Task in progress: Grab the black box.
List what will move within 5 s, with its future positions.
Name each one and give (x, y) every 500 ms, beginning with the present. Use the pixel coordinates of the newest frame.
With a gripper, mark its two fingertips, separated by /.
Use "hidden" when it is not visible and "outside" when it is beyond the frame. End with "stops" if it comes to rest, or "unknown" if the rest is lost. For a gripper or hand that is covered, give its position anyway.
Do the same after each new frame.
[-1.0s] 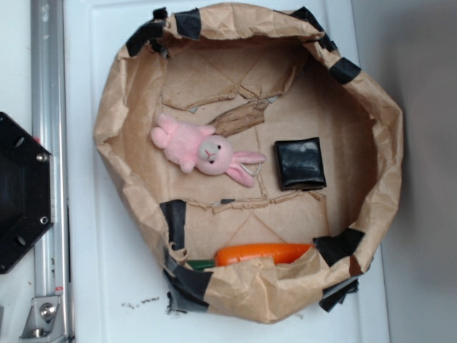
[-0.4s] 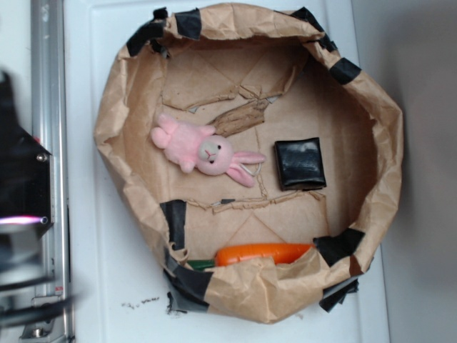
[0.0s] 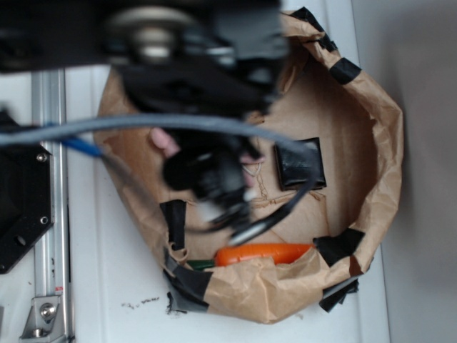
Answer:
black box: (300, 164) (300, 164) (300, 164) (300, 164) (300, 164) hidden hidden hidden hidden (279, 138) (291, 139)
pink plush bunny: (202, 149) (202, 149) (202, 149) (202, 149) (202, 149) hidden hidden hidden (193, 146) stops
robot's right gripper: (183, 112)/(227, 190) (190, 100)/(267, 139) (190, 100)/(266, 138) (205, 124)/(267, 148) (246, 133)/(309, 148) (267, 160)/(328, 171) (259, 169)/(315, 183) (251, 163)/(282, 178) (226, 132)/(260, 172) (264, 92)/(285, 156) (288, 125)/(302, 173)

